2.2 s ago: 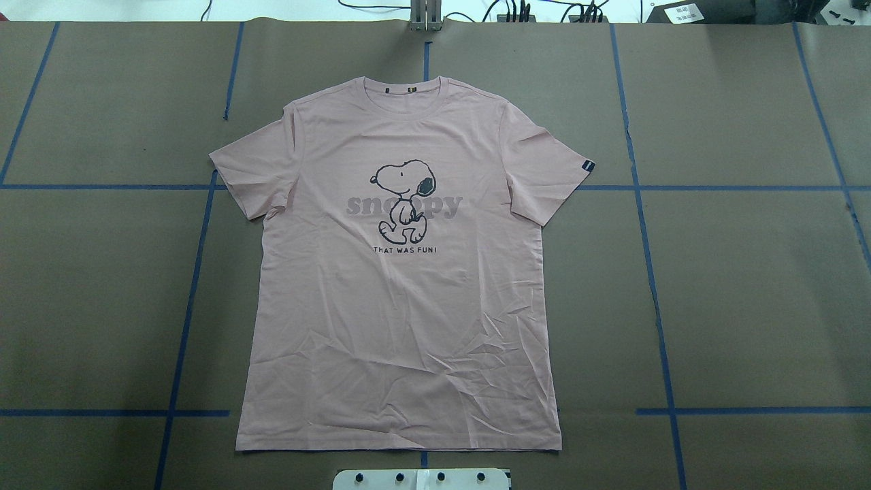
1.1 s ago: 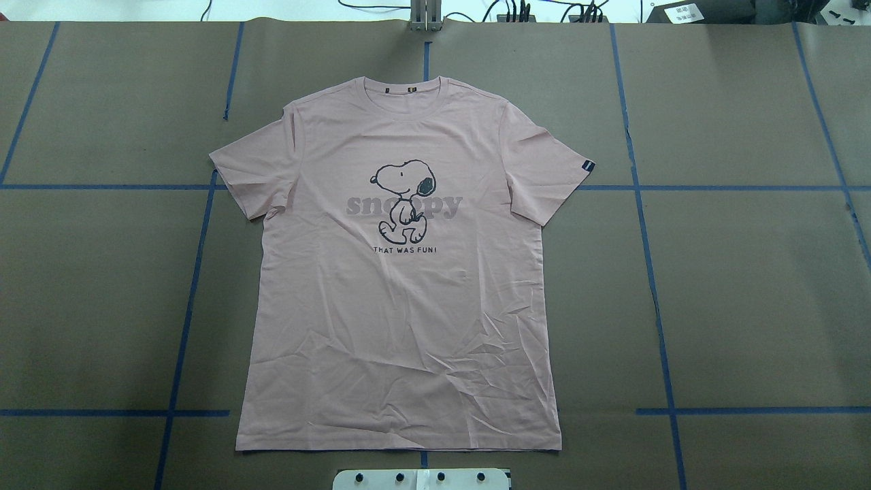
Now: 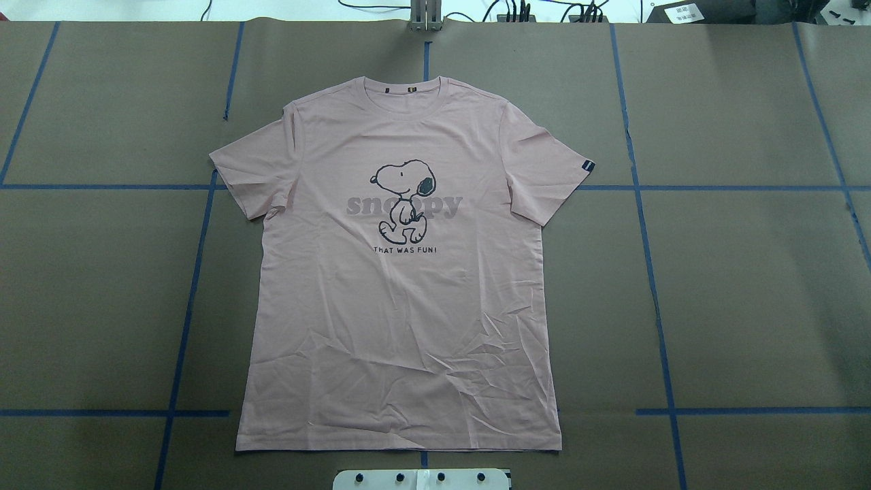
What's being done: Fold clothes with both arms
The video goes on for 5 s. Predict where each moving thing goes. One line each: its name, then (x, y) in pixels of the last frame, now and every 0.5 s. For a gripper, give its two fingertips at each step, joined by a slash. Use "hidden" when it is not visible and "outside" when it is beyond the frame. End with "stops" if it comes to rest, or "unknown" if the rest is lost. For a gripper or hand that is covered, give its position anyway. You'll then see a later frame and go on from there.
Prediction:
robot's left gripper: outside outside outside/(10, 88) stops
robot's right gripper: outside (829, 105)/outside (670, 131)/(717, 137) (581, 146)/(616, 153) (580, 152)/(608, 157) (574, 159)/(601, 163) (577, 164)/(598, 168) (578, 161)/(579, 161) (541, 147)/(542, 148) (488, 149)/(488, 149) (456, 140)/(480, 147)

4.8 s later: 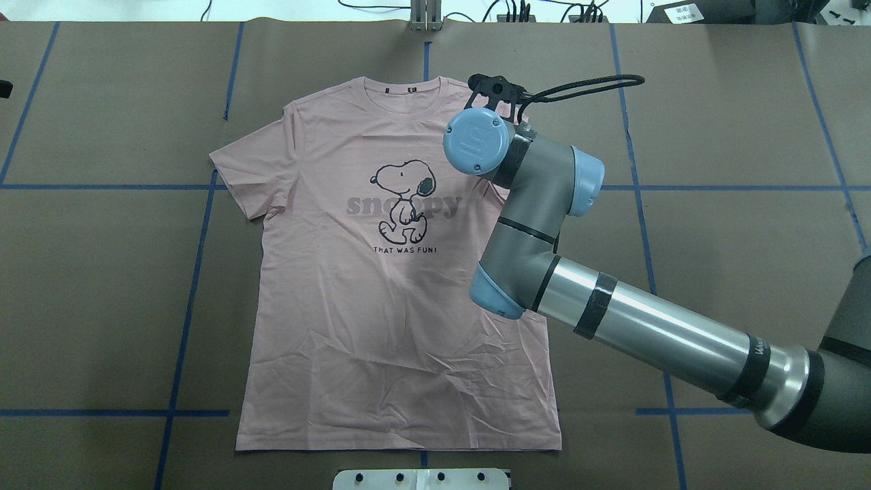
robot's left gripper: outside/(11, 90) (4, 65)/(41, 97) (129, 83)/(170, 99) (201, 100)/(234, 106) (213, 121)/(242, 126) (209, 136)/(236, 141) (210, 141)/(234, 145) (210, 146)/(228, 149) (222, 152)/(222, 152) (236, 149)/(236, 150) (286, 139)/(286, 139)
robot's right gripper: (473, 149)/(479, 150) (457, 118)/(502, 128) (562, 87)/(615, 89) (644, 99)/(696, 95) (651, 102)/(702, 98) stops

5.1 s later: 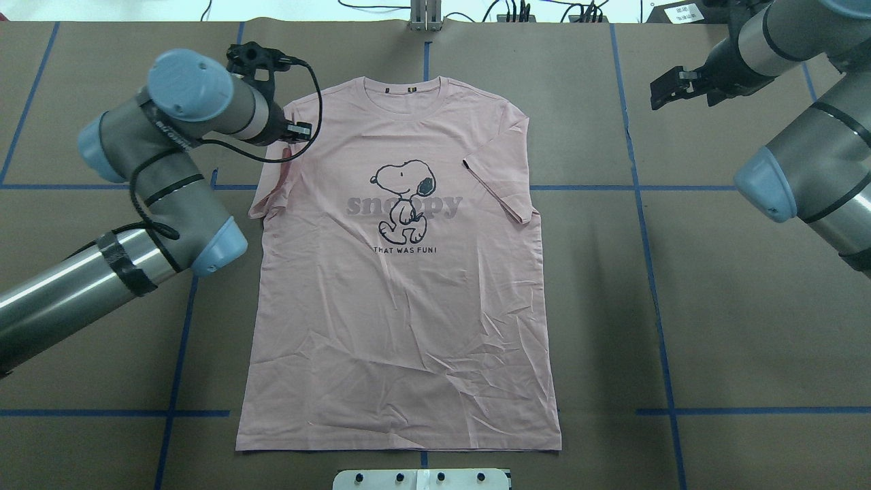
robot's left gripper: (294, 138)/(294, 138) (332, 134)/(335, 134) (313, 138)/(351, 145) (296, 210)/(347, 220) (286, 305)/(339, 312) (267, 398)/(314, 398) (246, 431)/(288, 429) (234, 433)/(277, 431) (228, 433)/(269, 431) stops
robot's right gripper: (653, 104)/(705, 101) (652, 104)/(704, 100) (631, 122)/(683, 123) (603, 234)/(657, 241) (581, 334)/(639, 345) (567, 378)/(623, 390) stops

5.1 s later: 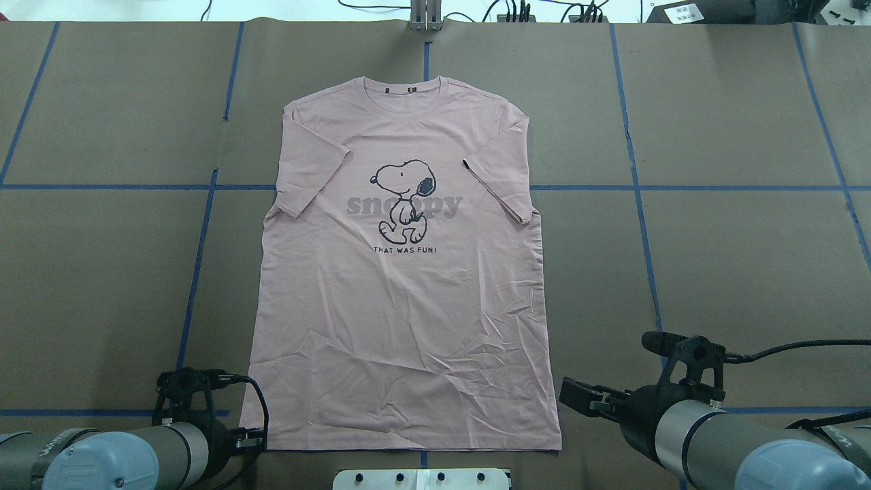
pink Snoopy T-shirt: (401, 272) (401, 272) (401, 272) (401, 272) (401, 272) (401, 272) (401, 272) (401, 272) (402, 287) (402, 312) (403, 336)
robot's left gripper: (235, 434)/(263, 433) (237, 435)/(259, 434) (243, 435)/(255, 434) (250, 435)/(251, 435) (256, 433)/(257, 433) (257, 427)/(258, 427) (258, 425)/(259, 425) (258, 427)/(259, 427) (258, 427)/(259, 427) (258, 431)/(259, 431) outside
robot's right gripper: (565, 384)/(621, 395) (565, 384)/(621, 395) (565, 384)/(621, 395) (565, 388)/(621, 399) (565, 411)/(604, 418) (540, 434)/(574, 439) (537, 439)/(568, 444) (542, 439)/(567, 443) (552, 440)/(555, 440) (560, 434)/(561, 434) (611, 453)/(612, 453)

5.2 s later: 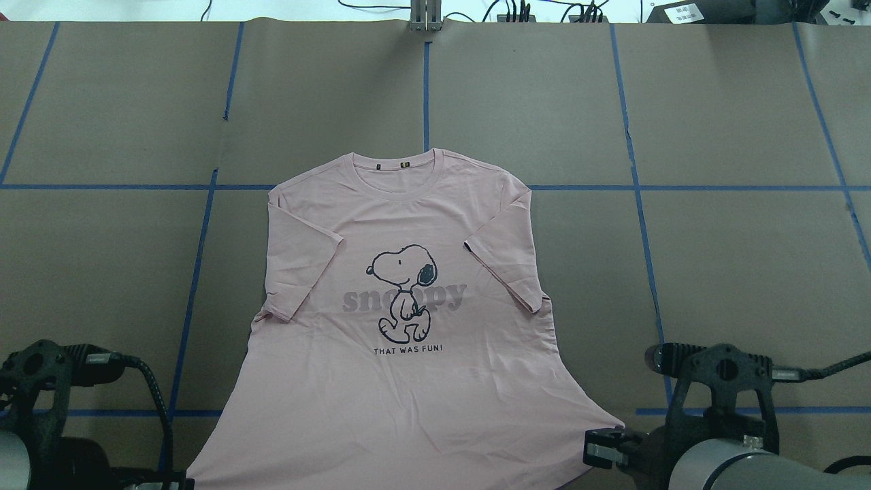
pink Snoopy T-shirt: (403, 346) (404, 301) (404, 259) stops
robot's left gripper: (190, 489)/(192, 489) (244, 343)/(245, 344) (247, 198)/(248, 198) (263, 169)/(264, 169) (265, 174)/(266, 174) (262, 173)/(263, 173) (249, 169)/(270, 175) (205, 188)/(254, 204) (216, 282)/(254, 288) (239, 325)/(270, 329) (246, 335)/(271, 339)
robot's right gripper: (618, 440)/(619, 441) (611, 336)/(613, 336) (559, 226)/(560, 226) (532, 180)/(533, 180) (528, 176)/(528, 176) (536, 165)/(537, 165) (527, 168)/(546, 169) (539, 162)/(592, 160) (549, 166)/(602, 163) stops

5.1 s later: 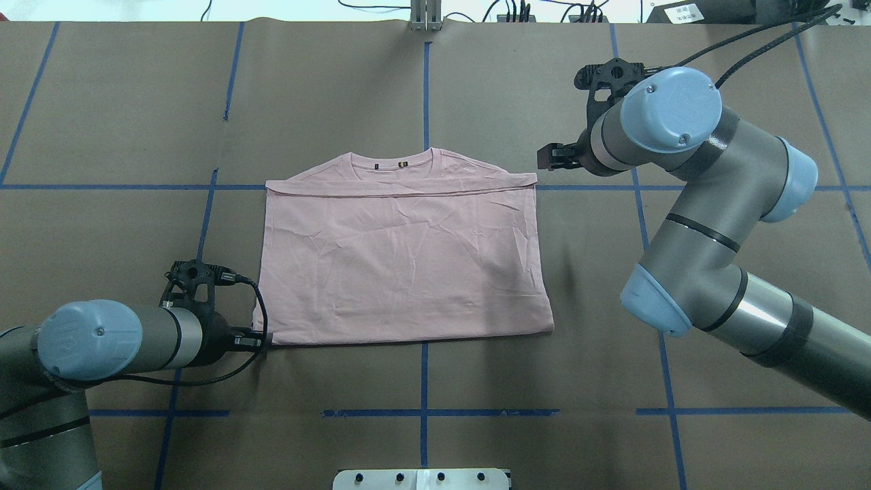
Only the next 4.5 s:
pink Snoopy T-shirt: (401, 253) (401, 253) (393, 252) (367, 242) (337, 215) (320, 193) (314, 185) stops
robot's left gripper: (247, 335)/(270, 339) (258, 343)/(264, 344) (248, 339)/(248, 339) (198, 232)/(199, 232) (210, 108)/(210, 108) (203, 74)/(215, 80) (178, 58)/(219, 81) stops
robot's right gripper: (552, 165)/(606, 163) (554, 165)/(607, 163) (553, 166)/(607, 163) (552, 166)/(605, 164) (549, 164)/(603, 164) (537, 165)/(590, 168) (446, 172)/(492, 185) (389, 199)/(429, 213) (382, 220)/(417, 232) (385, 235)/(412, 245)

